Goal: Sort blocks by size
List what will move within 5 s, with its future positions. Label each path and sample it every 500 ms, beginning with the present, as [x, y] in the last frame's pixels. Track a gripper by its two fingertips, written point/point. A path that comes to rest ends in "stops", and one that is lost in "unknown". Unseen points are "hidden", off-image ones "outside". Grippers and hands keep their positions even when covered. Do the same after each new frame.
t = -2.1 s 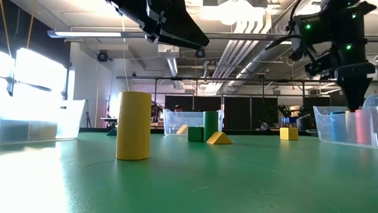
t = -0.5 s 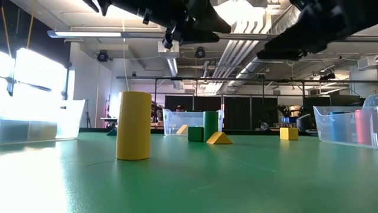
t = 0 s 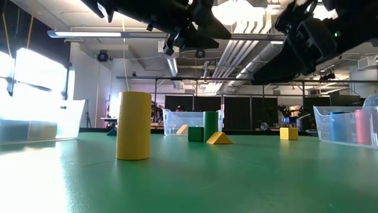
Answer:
robot's left gripper: [220, 45]/[230, 38] [218, 53]/[228, 46] [218, 53]/[227, 48] [182, 58]/[190, 56] [154, 81]/[161, 82] [117, 106]/[121, 109] [110, 112]/[116, 114] [110, 128]/[105, 132] [112, 132]/[106, 137] [115, 133]/[110, 137] [116, 133]/[111, 137]
robot's right gripper: [253, 78]/[251, 84] [244, 97]/[244, 100] [239, 104]/[240, 108] [237, 99]/[238, 105] [236, 98]/[237, 104] [236, 99]/[237, 104] [237, 100]/[238, 105] [238, 101]/[239, 107] stops

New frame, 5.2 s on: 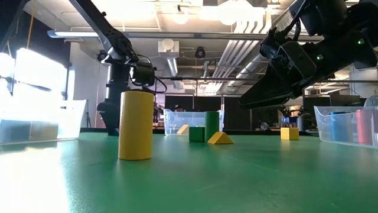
dark green triangular block: [115, 133] [116, 132] [142, 118] [182, 111] [193, 113] hidden hidden hidden hidden hidden hidden
robot's left gripper: [117, 133]/[112, 137] [116, 134]/[113, 137] [161, 94]/[161, 95] [192, 101]/[193, 102] [192, 118]/[193, 119] [192, 118]/[193, 119] [208, 79]/[211, 79] [204, 54]/[208, 51] [194, 48]/[198, 43] stops
robot's right gripper: [239, 103]/[240, 109] [239, 103]/[240, 109] [239, 103]/[240, 108] [239, 103]/[240, 109] [239, 103]/[240, 110] [239, 103]/[240, 110] [238, 103]/[240, 109] [241, 96]/[242, 102] [235, 92]/[237, 98] [234, 93]/[236, 98] [249, 97]/[252, 102]

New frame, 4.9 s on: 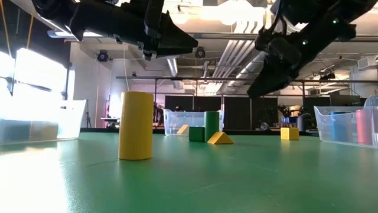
yellow cube: [289, 134] [289, 134] [290, 134] [291, 134] [292, 134] [262, 117] [225, 65] [219, 23] [215, 14] [213, 9] hidden
robot's left gripper: [194, 50]/[198, 45] [193, 51]/[198, 46] [193, 52]/[198, 47] [193, 52]/[198, 48] [193, 52]/[198, 48] [193, 52]/[198, 48] [208, 6]/[207, 8] [244, 7]/[243, 26] [207, 21]/[212, 34] [216, 6]/[223, 17] [220, 6]/[225, 13]
robot's right gripper: [247, 94]/[250, 99] [260, 104]/[261, 107] [278, 118]/[272, 114] [289, 138]/[280, 133] [294, 139]/[287, 134] [270, 130]/[268, 130] [216, 63]/[211, 70] [216, 11]/[209, 25] outside/[204, 14] outside/[202, 15] [212, 2]/[204, 19]

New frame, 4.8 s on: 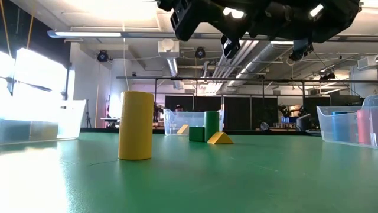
robot's left gripper: [218, 4]/[224, 15] outside/[219, 3] [101, 58]/[103, 57] outside outside [8, 97]/[11, 97] [140, 51]/[145, 44] [198, 51]/[207, 43] [208, 54]/[217, 48] [206, 64]/[215, 58] [206, 66]/[215, 59]
robot's right gripper: outside/[203, 14] [214, 8]/[205, 28] [215, 28]/[207, 46] [216, 29]/[207, 47] [215, 30]/[207, 47] [208, 37]/[203, 52] [215, 12]/[211, 26] outside outside [266, 10]/[259, 22] outside

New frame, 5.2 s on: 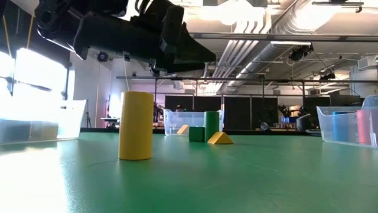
green triangular block: hidden hidden hidden hidden hidden hidden [231, 73] [200, 95] [179, 130] stops
robot's left gripper: [206, 66]/[215, 59] [206, 66]/[215, 59] [207, 60]/[216, 52] [208, 60]/[217, 52] [208, 60]/[217, 52] [208, 59]/[217, 50] [167, 38]/[174, 31] [151, 74]/[161, 71] [162, 102]/[173, 101] [164, 110]/[175, 109] [181, 105]/[193, 103]
robot's right gripper: outside outside outside outside outside outside [273, 87]/[262, 85] [190, 98]/[192, 98] [193, 104]/[199, 105] [220, 93]/[222, 94] [259, 85]/[254, 88]

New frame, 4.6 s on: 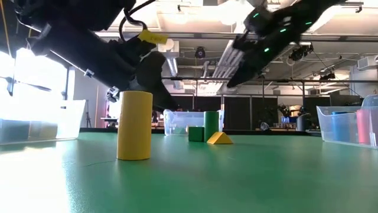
green cylinder: [211, 127] [211, 127] [212, 127] [212, 127] [232, 90] [248, 33] [257, 15] [306, 39] [350, 66] [371, 100] [373, 115]
robot's left gripper: [165, 109]/[177, 108] [189, 102]/[200, 101] [212, 108]/[225, 109] [211, 116]/[222, 117] [234, 70]/[238, 68] [243, 24]/[247, 19] [251, 3]/outside [247, 45]/[255, 42] [226, 91]/[234, 93] [225, 94]/[232, 97] [225, 94]/[233, 96]
robot's right gripper: [226, 88]/[227, 89] [264, 86]/[259, 89] [267, 71]/[263, 75] [266, 70]/[263, 73] [268, 75]/[264, 78] [269, 32]/[259, 45] [254, 13]/[246, 26] [263, 38]/[260, 43] [367, 64]/[365, 66] outside outside

